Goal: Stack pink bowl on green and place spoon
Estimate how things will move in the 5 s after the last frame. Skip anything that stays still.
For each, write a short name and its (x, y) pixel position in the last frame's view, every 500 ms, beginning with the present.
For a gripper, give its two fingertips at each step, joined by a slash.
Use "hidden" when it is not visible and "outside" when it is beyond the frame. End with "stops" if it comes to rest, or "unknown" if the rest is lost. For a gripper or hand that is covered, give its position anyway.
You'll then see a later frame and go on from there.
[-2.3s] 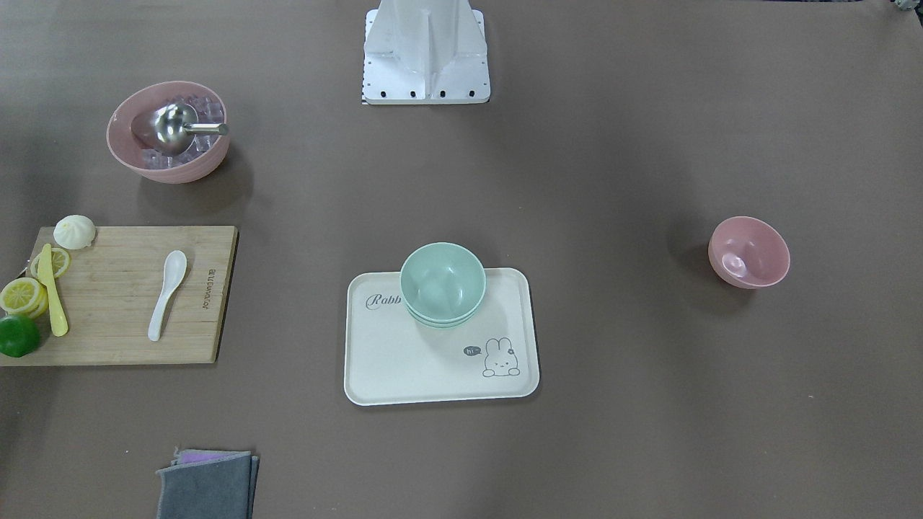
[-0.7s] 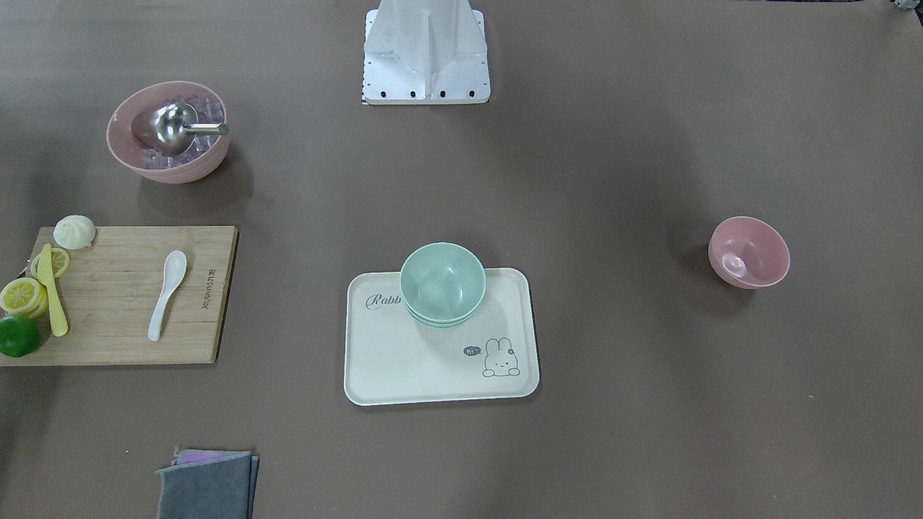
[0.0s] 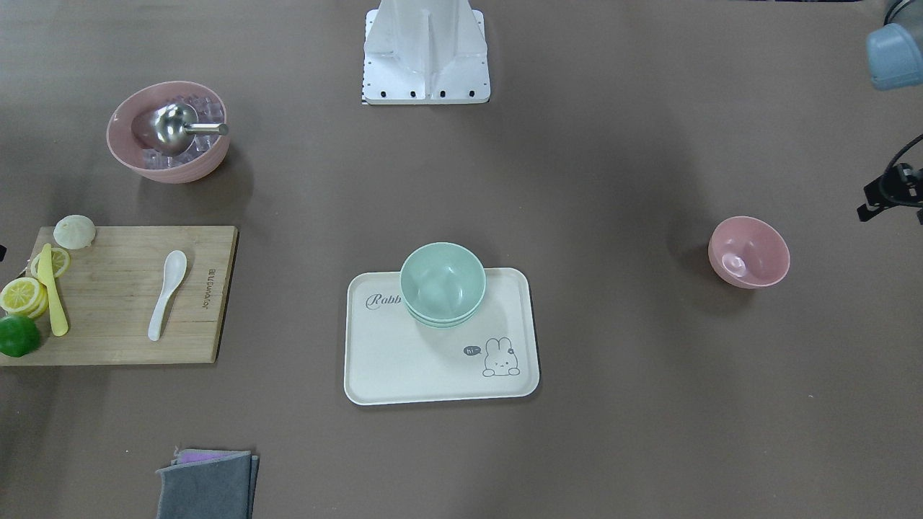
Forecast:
small pink bowl: (748, 252) (748, 252) (748, 252) (748, 252) (661, 258) (574, 263) (486, 268) (471, 272) (455, 276) (444, 278) (444, 278)
white spoon: (167, 293) (167, 293) (167, 293) (167, 293) (167, 293) (167, 293) (167, 293) (166, 293) (165, 293) (183, 292) (251, 291)
robot's left gripper: (922, 218)/(867, 214) (847, 245)/(800, 241) (816, 254)/(779, 251) (790, 254)/(766, 251) (736, 261)/(734, 261) (612, 273)/(610, 273) (518, 267)/(516, 266) (478, 264)/(477, 264) (491, 268)/(463, 267) (512, 264)/(457, 262) (546, 258)/(492, 254)
robot's right gripper: (2, 257)/outside (41, 256)/outside (56, 256)/(2, 265) (65, 255)/(14, 264) (90, 261)/(45, 270) (154, 273)/(110, 279) (168, 286)/(127, 290) (175, 294)/(134, 298) (178, 304)/(138, 307) (174, 303)/(157, 305) (180, 308)/(176, 308)

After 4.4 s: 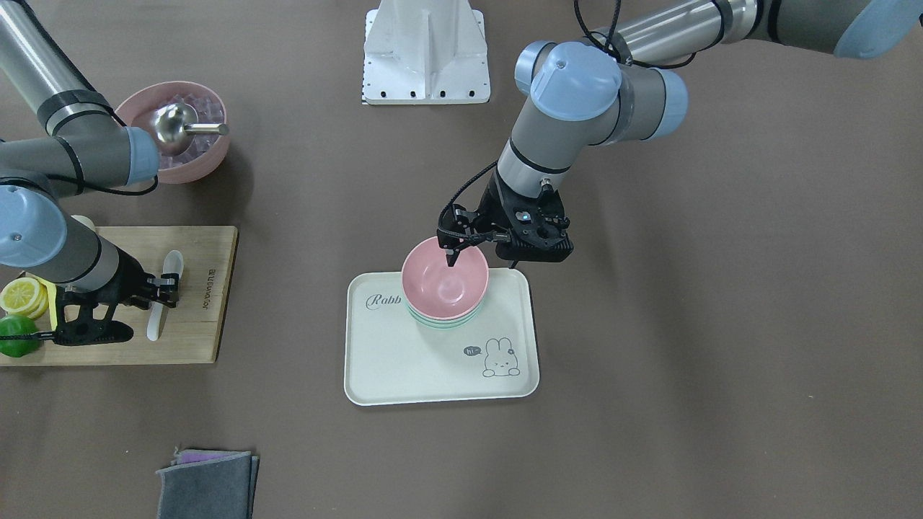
white spoon: (164, 293) (232, 292) (300, 291) (359, 291) (397, 293) (434, 296) stops
robot's left gripper: (509, 265)/(455, 262) (527, 260)/(473, 257) (633, 257)/(580, 248) (724, 256)/(671, 245) (757, 260)/(703, 248) (766, 262)/(712, 252) (822, 260)/(765, 251) (862, 251)/(805, 244) outside/(873, 221) outside outside
robot's right gripper: (176, 304)/(148, 306) (175, 305)/(171, 306) (243, 314)/(238, 314) (384, 305)/(380, 304) (455, 320)/(451, 318) (447, 310)/(413, 302) (265, 335)/(216, 325) (38, 334)/outside outside outside outside

